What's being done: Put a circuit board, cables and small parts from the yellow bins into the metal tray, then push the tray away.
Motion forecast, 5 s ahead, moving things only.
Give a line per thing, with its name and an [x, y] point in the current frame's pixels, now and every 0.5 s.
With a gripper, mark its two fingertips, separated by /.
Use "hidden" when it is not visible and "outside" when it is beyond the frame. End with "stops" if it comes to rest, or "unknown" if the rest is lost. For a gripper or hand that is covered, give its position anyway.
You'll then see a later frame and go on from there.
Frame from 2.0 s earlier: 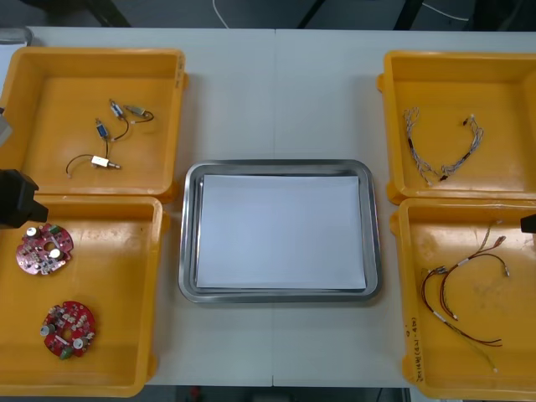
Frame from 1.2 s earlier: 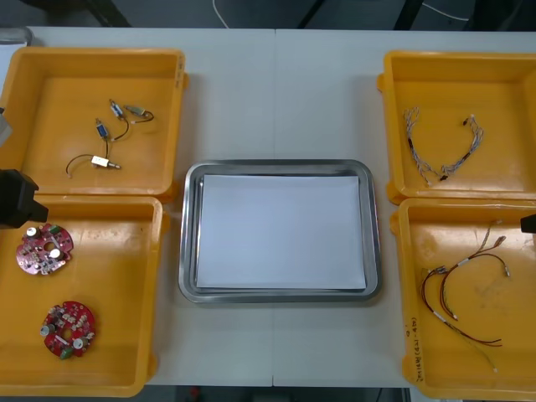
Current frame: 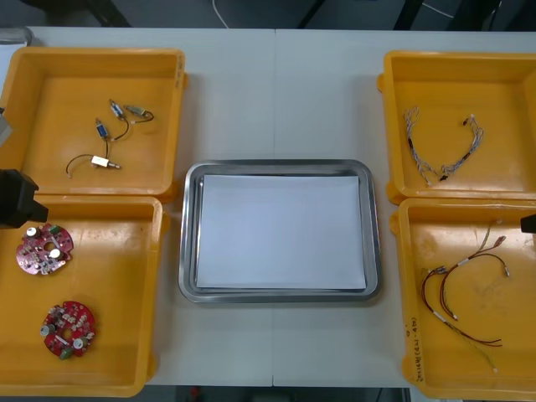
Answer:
robot's left gripper: [43, 217]/[8, 219] [43, 217]/[8, 219] [43, 217]/[8, 219] [43, 217]/[8, 219] [43, 217]/[8, 219] [41, 226]/[6, 228] [45, 224]/[12, 225] [49, 231]/[18, 233] [63, 237]/[34, 239] [72, 249]/[44, 250] [80, 249]/[53, 251]
robot's right gripper: [522, 227]/outside [522, 227]/outside [522, 227]/outside [522, 227]/outside [522, 227]/outside [522, 227]/outside [519, 229]/outside [506, 253]/outside [487, 262]/[519, 273] [464, 264]/[493, 279] [457, 251]/[480, 272]

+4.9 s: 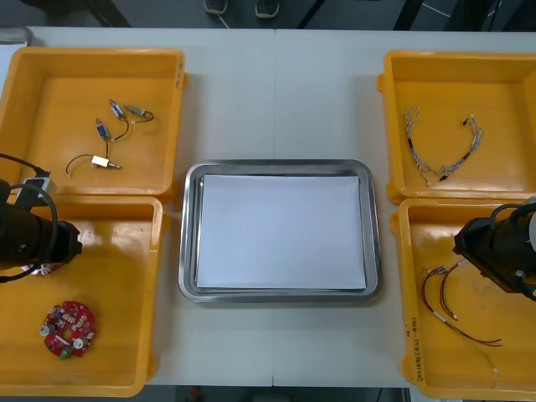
round red circuit board: [44, 249] [45, 251] [47, 253] [36, 251] [21, 236] [49, 221] [114, 219] [177, 225] [212, 240] [224, 249] [223, 250]
red, black and yellow cable: [471, 264] [471, 264] [471, 264] [469, 263] [462, 260] [479, 259] [509, 220] [532, 182] [527, 175] [518, 183] [513, 186]
robot's left gripper: [79, 249]/[52, 250] [83, 252]/[57, 252] [74, 252]/[65, 253] [65, 254]/[56, 254] [49, 239]/[39, 237] [76, 223]/[66, 221] [145, 219]/[135, 217] [206, 226]/[197, 224] [234, 244]/[226, 242] [243, 253]/[235, 251] [248, 259]/[239, 256]
robot's right gripper: [458, 252]/[481, 272] [454, 254]/[474, 275] [445, 257]/[462, 279] [443, 256]/[460, 278] [445, 266]/[445, 266] [467, 261]/[467, 262] [529, 232]/[530, 232] outside outside outside outside

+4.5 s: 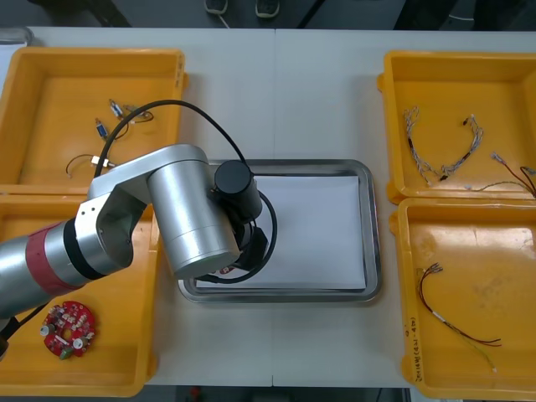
red, black and yellow cable: [518, 183] [513, 186] [509, 189] [505, 192] [442, 200] [367, 212] [327, 216] [313, 232] [310, 247] [312, 256] [311, 251]
robot's left gripper: [243, 253]/[235, 251] [248, 259]/[239, 256] [258, 260]/[231, 254] [247, 233]/[217, 229] [189, 176]/[157, 179] [122, 146]/[91, 155] [93, 134]/[64, 147] [96, 133]/[70, 145] [95, 136]/[71, 150] [104, 151]/[80, 163] [106, 151]/[83, 163]
robot's right gripper: outside outside outside [521, 222]/[522, 222] [460, 212]/[460, 212] [386, 222]/[387, 221] [339, 221]/[339, 220] [320, 227]/[320, 226] [318, 248]/[318, 248] [323, 269]/[323, 268] [322, 276]/[325, 249]

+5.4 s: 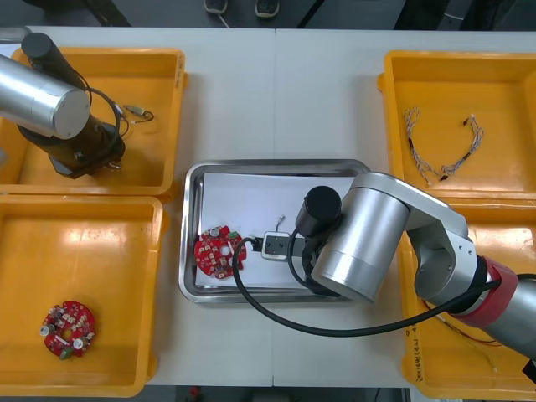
small silver solenoid with wire: [99, 162] [101, 157] [89, 149] [77, 134] [66, 119] [61, 113] [62, 112] [70, 120] [82, 134] [93, 144] [97, 147]
robot's left gripper: [118, 160]/[95, 171] [110, 164]/[103, 167] [98, 160]/[91, 164] [85, 141]/[77, 144] [75, 124]/[66, 127] [68, 117]/[59, 121] [70, 117]/[61, 121] [79, 123]/[70, 126] [89, 141]/[81, 144] [101, 149]/[93, 152] [110, 146]/[85, 154]
robot's right gripper: [318, 275]/[321, 248] [319, 271]/[321, 243] [318, 271]/[321, 244] [319, 258]/[320, 257] [319, 266]/[320, 248] [318, 267]/[321, 238] [317, 264]/[320, 235] [329, 259]/[333, 230] [351, 199]/[365, 172] [423, 142]/[446, 118] [476, 115]/[504, 102]

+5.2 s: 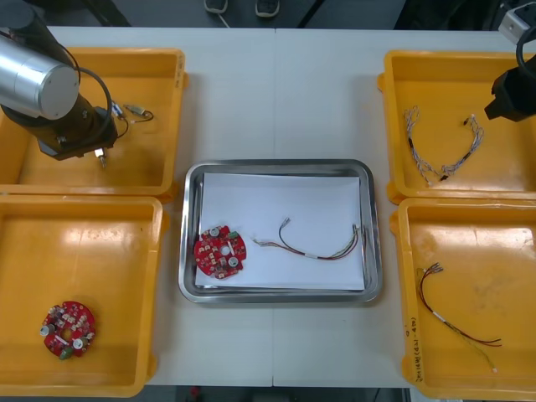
grey twisted wire harness: [467, 149] [467, 149] [467, 149] [467, 149] [467, 149] [467, 149] [467, 149] [467, 149] [466, 148] [468, 139] [477, 119]
robot's left gripper: [110, 146]/[85, 154] [105, 141]/[78, 149] [87, 128]/[57, 134] [85, 126]/[55, 130] [86, 118]/[58, 123] [78, 115]/[51, 114] [87, 104]/[61, 104] [110, 113]/[86, 114] [116, 124]/[92, 124] [117, 125]/[98, 124] [111, 123]/[105, 123]
robot's right gripper: [488, 116]/[518, 105] [498, 136]/[528, 133] [486, 117]/[514, 126] [475, 119]/[498, 134] [456, 140]/[475, 158] [457, 144]/[475, 162] [450, 156]/[467, 174] [446, 158]/[462, 174] [453, 166]/[454, 166] [464, 159]/[465, 160] [487, 148]/[488, 148]

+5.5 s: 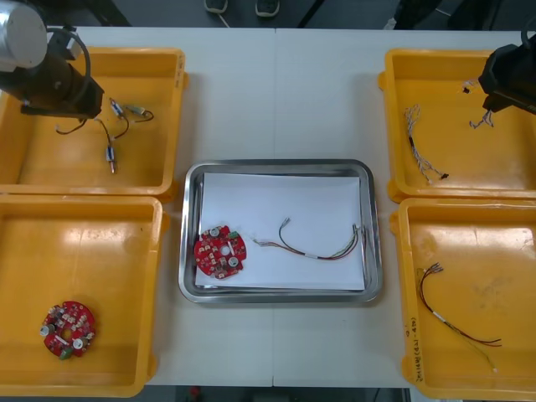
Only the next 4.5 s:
small blue solenoid with wire: [85, 111] [67, 100] [76, 110] [124, 125] [173, 158] [199, 179] [210, 191] [220, 203] stops
grey twisted wire harness: [485, 99] [472, 90] [466, 97] [459, 103] [457, 105] [456, 106] [456, 106] [456, 106] [456, 106] [430, 121]
robot's left gripper: [92, 115]/[85, 115] [72, 103]/[63, 102] [84, 114]/[75, 112] [120, 119]/[112, 119] [177, 152]/[169, 152] [210, 179]/[202, 178] [220, 188]/[212, 187] [231, 197]/[206, 194] [231, 190]/[204, 189] [200, 166]/[171, 170]
robot's right gripper: [487, 110]/[488, 111] [479, 100]/[480, 100] [474, 111]/[475, 111] [473, 115]/[474, 115] [470, 118]/[471, 118] [470, 118]/[471, 117] [470, 118]/[470, 117] [470, 117]/[471, 117] [471, 117]/[471, 117] [445, 129]/[446, 129]

